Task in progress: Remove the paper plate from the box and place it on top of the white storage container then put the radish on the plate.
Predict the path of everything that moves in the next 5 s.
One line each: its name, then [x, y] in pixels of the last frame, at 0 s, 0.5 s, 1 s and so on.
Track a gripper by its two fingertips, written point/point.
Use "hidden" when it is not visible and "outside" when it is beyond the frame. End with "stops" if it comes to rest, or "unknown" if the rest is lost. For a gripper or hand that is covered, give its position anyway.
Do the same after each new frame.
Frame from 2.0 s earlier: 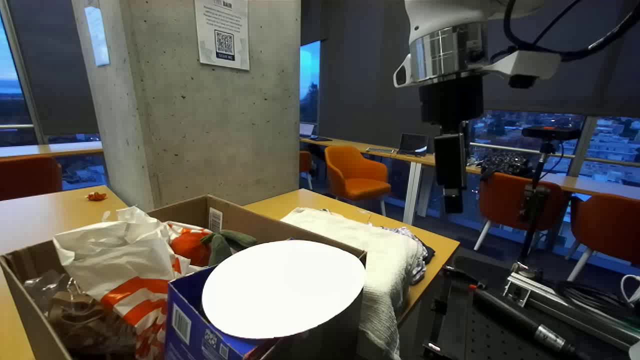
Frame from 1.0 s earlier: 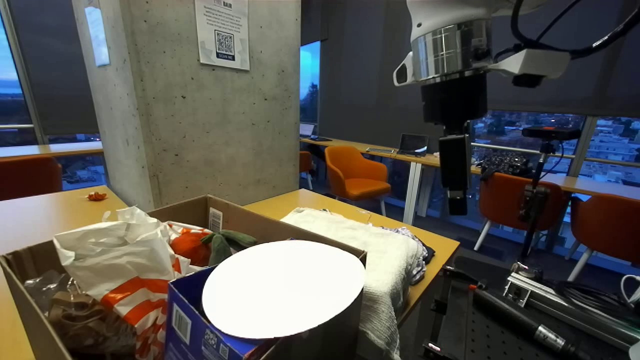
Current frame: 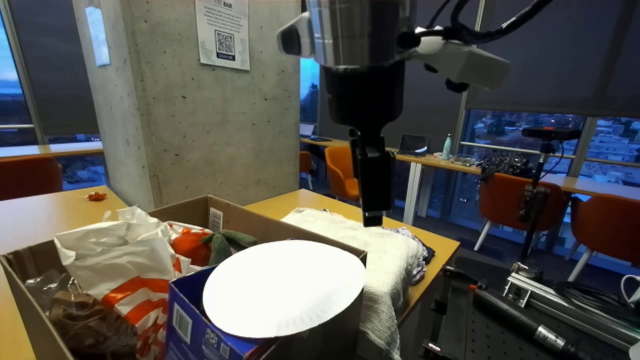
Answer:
white paper plate: [284, 289] [284, 289] [284, 289] [284, 289] [284, 289] [284, 288] [285, 284] [286, 273] [288, 257] [293, 226] [300, 188]
gripper: [363, 177]/[371, 220] [344, 205]/[360, 258] [302, 247]/[319, 310] [278, 250]/[297, 324] [297, 266]/[323, 338] [304, 261]/[329, 321] [300, 262]/[322, 315] [307, 270]/[316, 289] [316, 249]/[316, 250] [313, 193]/[313, 194] [313, 139]/[313, 139]

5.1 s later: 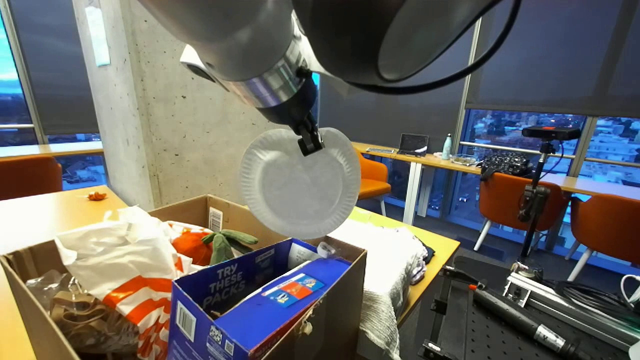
white paper plate: [301, 183] [317, 133] [352, 159] [357, 182] [361, 205] [362, 226] [349, 240] [342, 248] stops
gripper: [313, 135]/[313, 135] [328, 113]/[329, 113] [361, 145]/[361, 145] [377, 168]/[377, 168] [380, 181]/[380, 181] [376, 203]/[376, 204] [362, 206]/[362, 209] [353, 193]/[350, 217] [340, 158]/[328, 195] [308, 145]/[288, 170] [269, 141]/[249, 159]

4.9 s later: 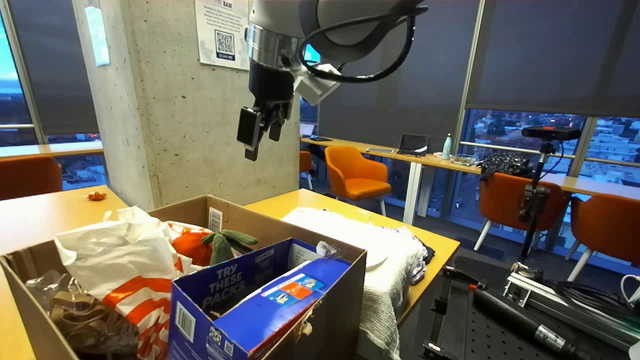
red plush radish with green leaves: [209, 248] [209, 248] [209, 248] [209, 249] [210, 249] [215, 240] [235, 196] [265, 153] [312, 189] [352, 216] [369, 225]
gripper: [273, 139]/[252, 158] [249, 170]/[234, 185] [240, 207]/[227, 223] [237, 231]/[227, 247] [226, 237]/[221, 245] [225, 240]/[225, 242] [241, 185]/[240, 186] [268, 133]/[267, 133] [321, 170]/[320, 171] [353, 210]/[352, 212] [372, 215]/[372, 216]

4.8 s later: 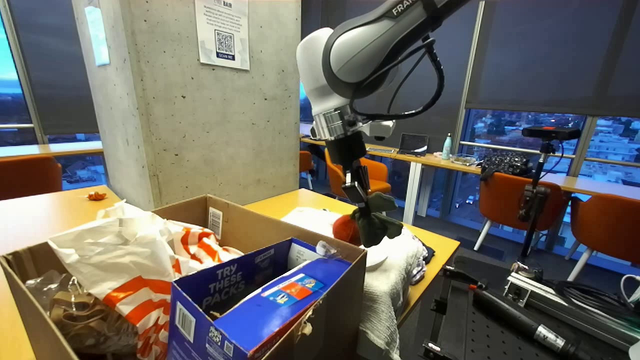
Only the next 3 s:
red plush radish with green leaves: [367, 222] [373, 229] [370, 230] [362, 231] [349, 232] [355, 232] [355, 232]
gripper: [367, 213]/[366, 215] [373, 218]/[372, 220] [377, 222]/[376, 224] [359, 217]/[358, 219] [351, 224]/[346, 231] [351, 214]/[338, 232] [350, 195]/[334, 213]

